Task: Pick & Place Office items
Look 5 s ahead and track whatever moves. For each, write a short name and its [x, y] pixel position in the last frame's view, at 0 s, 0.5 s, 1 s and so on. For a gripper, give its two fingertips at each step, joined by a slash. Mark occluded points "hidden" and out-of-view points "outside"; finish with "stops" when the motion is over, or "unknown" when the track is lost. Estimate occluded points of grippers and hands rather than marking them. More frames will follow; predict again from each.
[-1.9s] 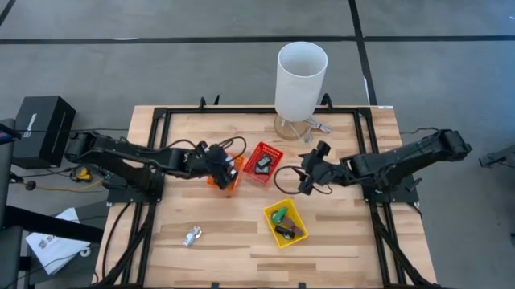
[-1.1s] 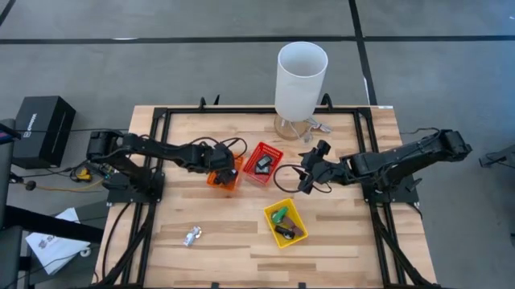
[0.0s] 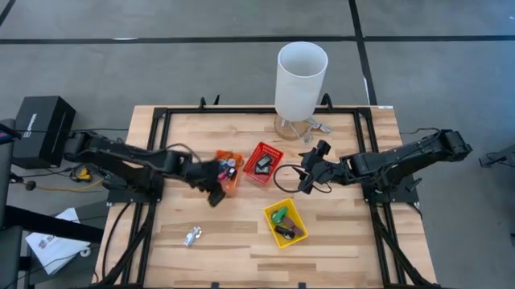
silver-white keychain: [192, 236] hidden hidden hidden hidden hidden hidden hidden [237, 200] [240, 188] [242, 187]
robot's left gripper: [221, 185]/[226, 192] [204, 228]/[209, 236] [185, 227]/[191, 235] [185, 230]/[192, 237] [187, 232]/[193, 239] [187, 231]/[193, 238] [189, 234]/[192, 237] [215, 229]/[217, 232] [241, 195]/[241, 199] [244, 188]/[244, 192] [244, 186]/[244, 190]
robot's right gripper: [292, 167]/[298, 155] [289, 166]/[295, 155] [288, 166]/[294, 154] [287, 166]/[293, 154] [287, 166]/[294, 154] [287, 166]/[294, 154] [287, 164]/[294, 154] [286, 164]/[293, 154] [257, 178]/[261, 165] [251, 180]/[255, 167] [247, 188]/[250, 174]

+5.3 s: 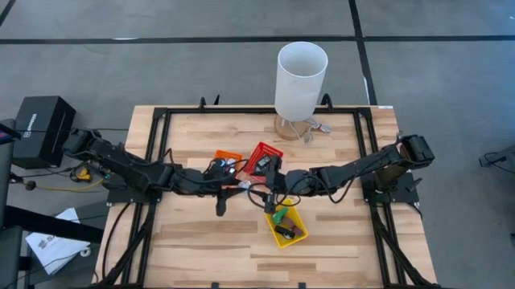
silver-white keychain: [244, 185] [247, 185] [249, 185] [257, 188] [275, 199] [279, 213] [280, 219] stops
robot's left gripper: [245, 184]/[246, 188] [249, 185]/[249, 190] [249, 186]/[249, 190] [248, 184]/[249, 193] [247, 183]/[249, 194] [247, 184]/[248, 193] [247, 184]/[248, 193] [247, 183]/[248, 192] [223, 158]/[225, 169] [198, 154]/[200, 164] [199, 158]/[201, 167]
robot's right gripper: [247, 189]/[250, 176] [247, 186]/[250, 173] [248, 181]/[249, 176] [249, 177]/[249, 176] [273, 187]/[273, 186] [285, 218]/[285, 217] [283, 222]/[285, 216] [292, 242]/[290, 235] [305, 217]/[301, 208] [318, 197]/[315, 188] [320, 188]/[318, 180]

